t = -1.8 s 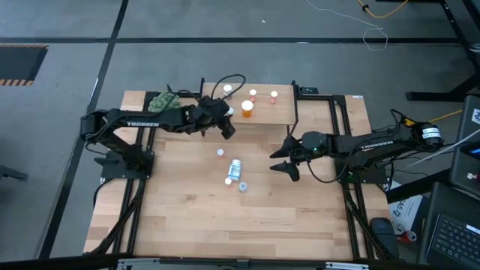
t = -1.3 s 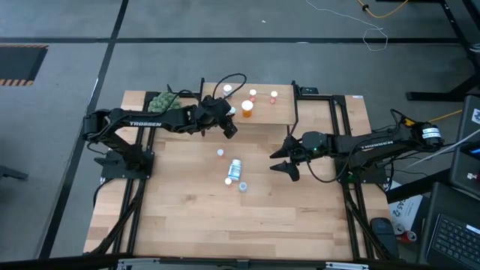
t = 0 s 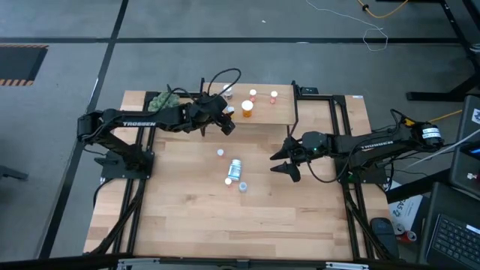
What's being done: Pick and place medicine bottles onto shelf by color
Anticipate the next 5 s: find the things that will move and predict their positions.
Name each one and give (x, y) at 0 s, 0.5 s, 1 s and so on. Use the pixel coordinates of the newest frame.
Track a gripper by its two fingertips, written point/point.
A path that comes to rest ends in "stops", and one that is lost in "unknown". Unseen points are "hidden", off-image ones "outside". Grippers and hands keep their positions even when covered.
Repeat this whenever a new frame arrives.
light blue bottle: (243, 187) (243, 187) (243, 187) (243, 187) (243, 187) (243, 187) (243, 187) hidden hidden (242, 186) (253, 145)
robot's left gripper: (227, 104)/(234, 111) (225, 103)/(232, 112) (213, 142)/(217, 152) (207, 149)/(210, 159) (208, 147)/(210, 157) (205, 143)/(208, 154) stops
robot's right gripper: (270, 170)/(270, 160) (271, 171)/(270, 161) (271, 170)/(270, 161) (269, 168)/(270, 159) (261, 176)/(261, 164) (245, 195)/(243, 181) (242, 194)/(241, 180) (242, 192)/(242, 179) (242, 191)/(243, 180) (242, 189)/(242, 181) (252, 152)/(253, 143)

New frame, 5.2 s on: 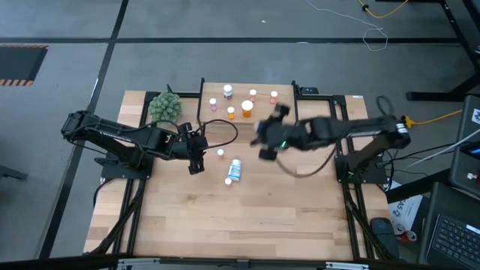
light blue bottle: (258, 127) hidden (288, 95) (287, 106) (281, 111) (282, 113) (283, 113) (284, 113) hidden (284, 113) (284, 113)
robot's right gripper: (257, 131)/(260, 122) (280, 86)/(285, 79) (285, 99)/(290, 92) (283, 107)/(288, 100) (279, 113)/(284, 107) (279, 116)/(284, 110) (280, 116)/(284, 110) (278, 114)/(286, 106) (278, 97)/(286, 88) (291, 112)/(297, 102) (264, 159)/(267, 147)

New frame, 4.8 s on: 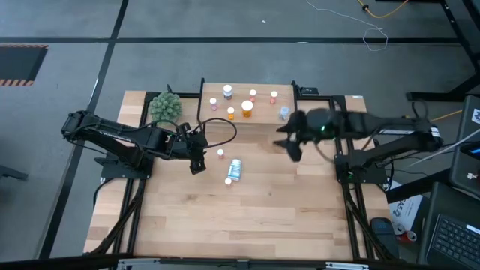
robot's left gripper: (203, 141)/(207, 151) (203, 141)/(207, 151) (203, 142)/(207, 152) (211, 133)/(216, 143) stops
robot's right gripper: (273, 144)/(277, 133) (256, 169)/(261, 158) (247, 183)/(252, 172) (246, 178)/(250, 166) (232, 187)/(233, 174) (227, 188)/(228, 175) stops

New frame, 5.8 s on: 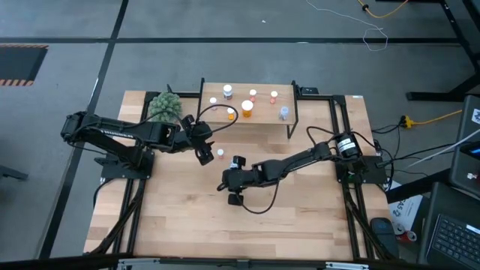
robot's left gripper: (210, 132)/(215, 141) (206, 125)/(211, 135) (198, 118)/(204, 127) stops
robot's right gripper: (224, 183)/(225, 178) (230, 161)/(231, 155) (254, 121)/(257, 114) (270, 107)/(274, 101) (260, 113)/(263, 108) (259, 112)/(262, 107) (260, 109)/(263, 105) (259, 110)/(263, 105) (259, 112)/(262, 107) stops

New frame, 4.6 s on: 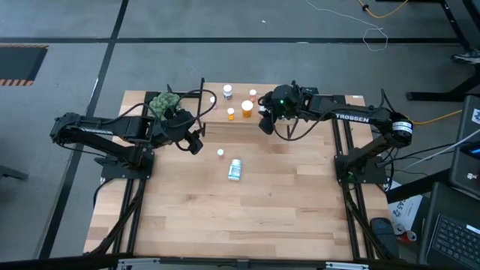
robot's left gripper: (198, 118)/(205, 127) (198, 119)/(205, 127) (198, 118)/(205, 127) (198, 119)/(205, 127) (198, 119)/(205, 127) (198, 119)/(205, 127) (198, 118)/(205, 127) (198, 119)/(205, 128) (212, 141)/(216, 150) (216, 143)/(222, 152) (217, 145)/(224, 152)
robot's right gripper: (259, 113)/(262, 108) (259, 114)/(261, 110) (258, 114)/(260, 109) (257, 115)/(261, 108) (257, 111)/(262, 101) (262, 100)/(269, 90) (277, 110)/(282, 99) (268, 161)/(268, 148) (288, 181)/(289, 168) (300, 171)/(304, 158) (301, 171)/(304, 158)

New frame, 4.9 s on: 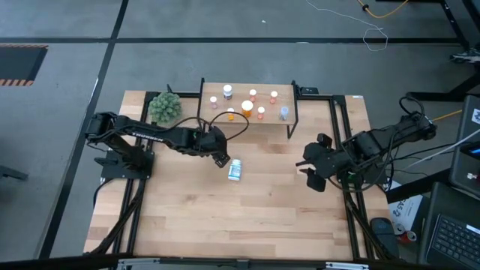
robot's left gripper: (217, 143)/(224, 150) (218, 146)/(225, 153) (220, 150)/(226, 157) (219, 150)/(226, 156) (220, 150)/(226, 156) (220, 151)/(225, 155) (221, 152)/(224, 155) (217, 140)/(221, 144) (208, 110)/(212, 113) stops

